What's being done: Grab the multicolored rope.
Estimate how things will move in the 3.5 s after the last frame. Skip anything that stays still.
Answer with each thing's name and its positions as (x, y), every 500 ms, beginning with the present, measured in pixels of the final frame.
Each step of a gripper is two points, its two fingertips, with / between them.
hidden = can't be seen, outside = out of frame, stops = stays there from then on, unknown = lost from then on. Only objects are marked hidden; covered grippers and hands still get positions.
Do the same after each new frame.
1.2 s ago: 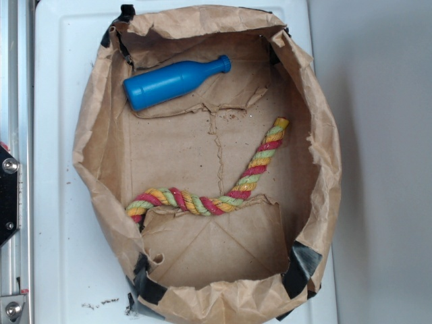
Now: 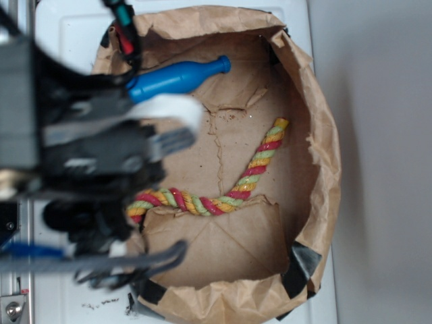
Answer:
multicolored twisted rope: (216, 194) (216, 194) (216, 194) (216, 194) (216, 194) (216, 194) (215, 188) (207, 175)
robot gripper: (121, 159)/(117, 244) (178, 111)/(176, 194) (194, 102)/(193, 181) (189, 122)/(187, 201) (195, 150)/(191, 228) (216, 164)/(212, 226) (222, 170)/(218, 204) (204, 164)/(201, 185)

